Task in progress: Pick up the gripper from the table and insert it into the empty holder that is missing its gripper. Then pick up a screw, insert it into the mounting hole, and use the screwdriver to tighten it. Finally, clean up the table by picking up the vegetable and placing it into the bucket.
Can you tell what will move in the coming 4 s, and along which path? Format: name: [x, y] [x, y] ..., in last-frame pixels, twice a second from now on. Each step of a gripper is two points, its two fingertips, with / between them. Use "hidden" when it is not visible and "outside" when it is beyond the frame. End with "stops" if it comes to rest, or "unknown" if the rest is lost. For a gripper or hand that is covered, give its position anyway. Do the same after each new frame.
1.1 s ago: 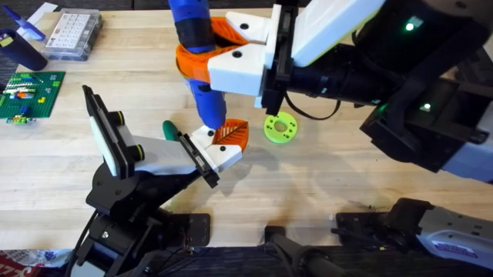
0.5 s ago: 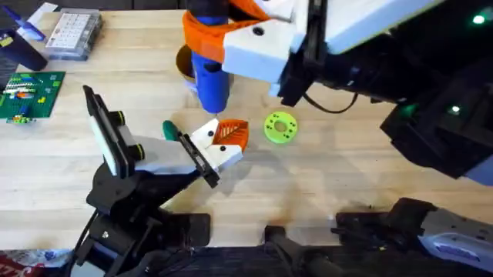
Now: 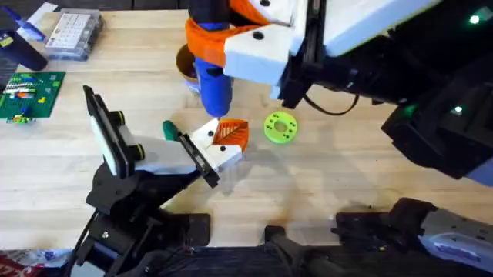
blue electric screwdriver: [211, 40] [207, 43] [201, 48] [198, 49] [192, 55] [191, 56] [194, 54] [202, 46] [210, 38]
right gripper: [187, 28]/[195, 7] [182, 34]/[190, 13] [177, 45]/[184, 26] [174, 48]/[181, 28] [168, 56]/[175, 37] [168, 58]/[174, 39] [172, 55]/[177, 36] [179, 40]/[186, 20] [186, 25]/[194, 5]

